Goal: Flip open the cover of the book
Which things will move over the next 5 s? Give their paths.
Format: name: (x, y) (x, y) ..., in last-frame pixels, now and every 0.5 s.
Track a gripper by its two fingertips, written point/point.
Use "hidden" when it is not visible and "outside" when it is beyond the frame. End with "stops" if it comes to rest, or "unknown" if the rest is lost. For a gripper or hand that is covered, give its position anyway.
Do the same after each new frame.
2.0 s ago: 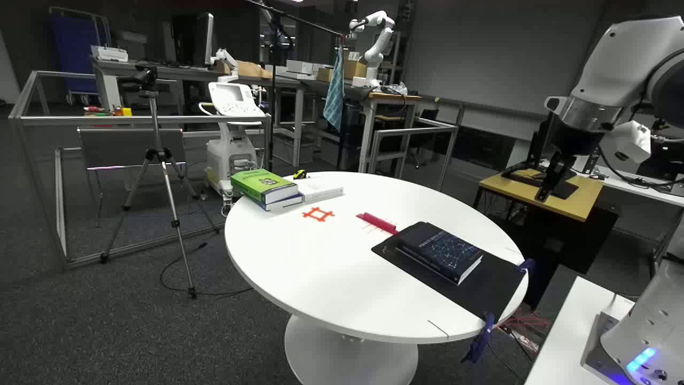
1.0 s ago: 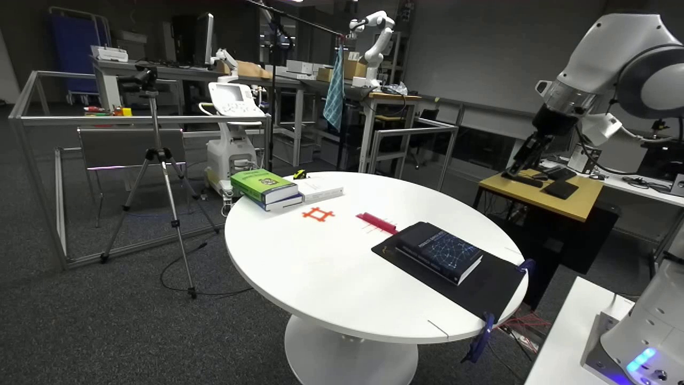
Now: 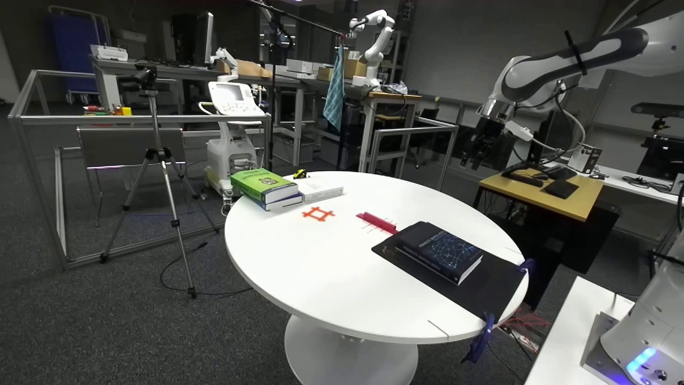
gripper: (473, 170)/(462, 168) (471, 182)/(462, 182) (469, 186)/(460, 185) (468, 205)/(457, 204) (467, 216)/(457, 214) (463, 214)/(453, 211) (448, 211)/(439, 206) (441, 219)/(436, 216) (435, 224)/(431, 221) stops

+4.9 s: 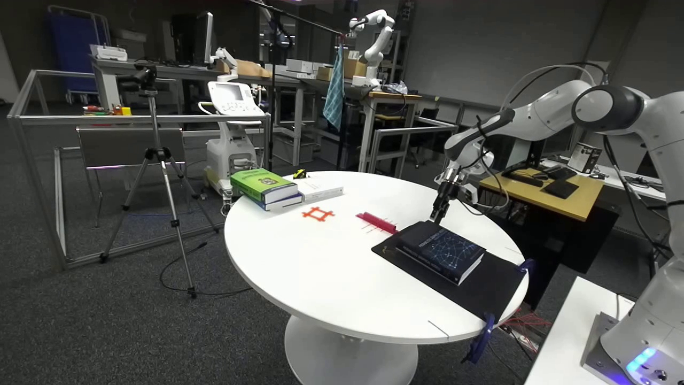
gripper: (436, 226)/(433, 221) (435, 223)/(432, 217) (434, 212)/(431, 206) (432, 209)/(430, 203) (430, 208)/(425, 203) (436, 217)/(430, 213) (438, 222)/(430, 217) (437, 229)/(429, 223) (435, 230)/(427, 224) (432, 225)/(425, 220) (430, 214)/(423, 208)

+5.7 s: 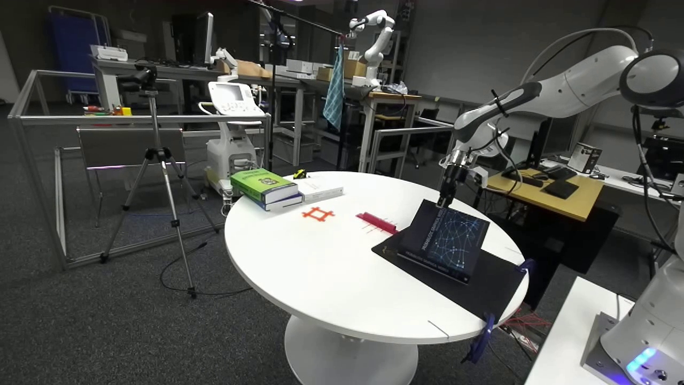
dark blue hardcover book: (442, 244) (444, 242) (444, 241) (444, 240) (444, 241) (442, 245) (431, 264) stops
gripper: (442, 213)/(439, 209) (447, 214)/(445, 209) (450, 214)/(450, 210) (452, 214)/(453, 213) (454, 217)/(458, 218) (458, 228)/(466, 231) (459, 238)/(470, 243) (446, 223)/(455, 232) (452, 198)/(458, 210) (468, 176)/(467, 187) (472, 176)/(469, 188)

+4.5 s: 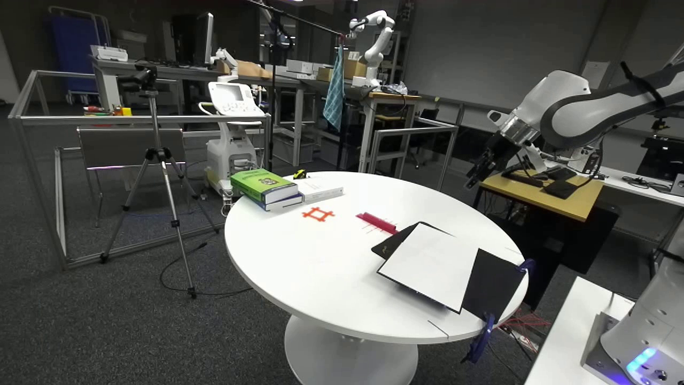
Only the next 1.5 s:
gripper: (467, 177)/(466, 188) (472, 176)/(469, 187) (479, 201)/(477, 214) (496, 223)/(495, 234)

